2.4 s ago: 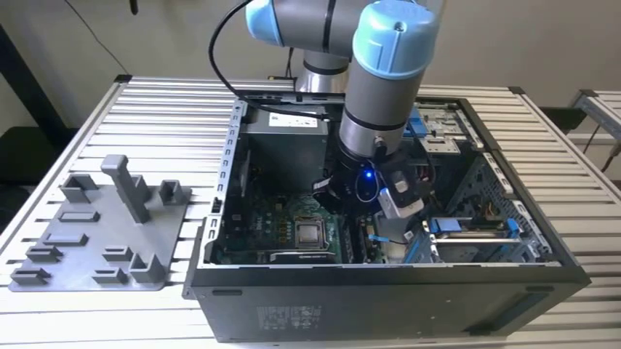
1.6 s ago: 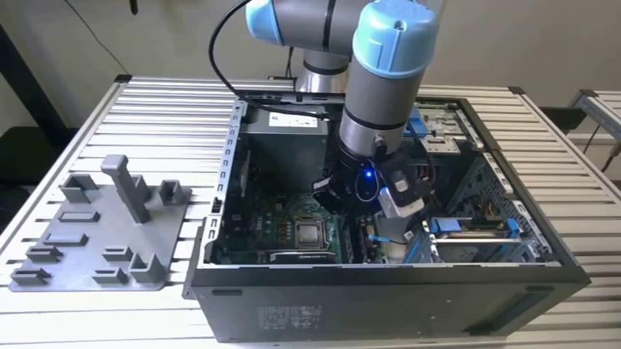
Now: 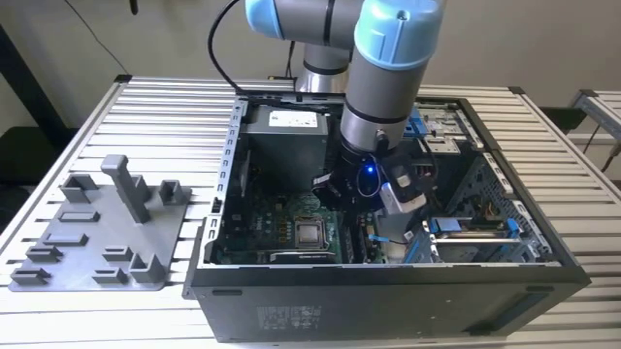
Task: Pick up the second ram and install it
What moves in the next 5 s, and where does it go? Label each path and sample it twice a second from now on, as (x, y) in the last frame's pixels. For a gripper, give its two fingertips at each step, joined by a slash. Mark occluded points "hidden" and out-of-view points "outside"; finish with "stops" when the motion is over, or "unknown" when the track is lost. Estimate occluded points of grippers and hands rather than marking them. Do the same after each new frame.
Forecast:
gripper: (353, 221)/(346, 221) (355, 212)/(347, 212) (356, 210)/(348, 210) (352, 210)/(352, 210) stops

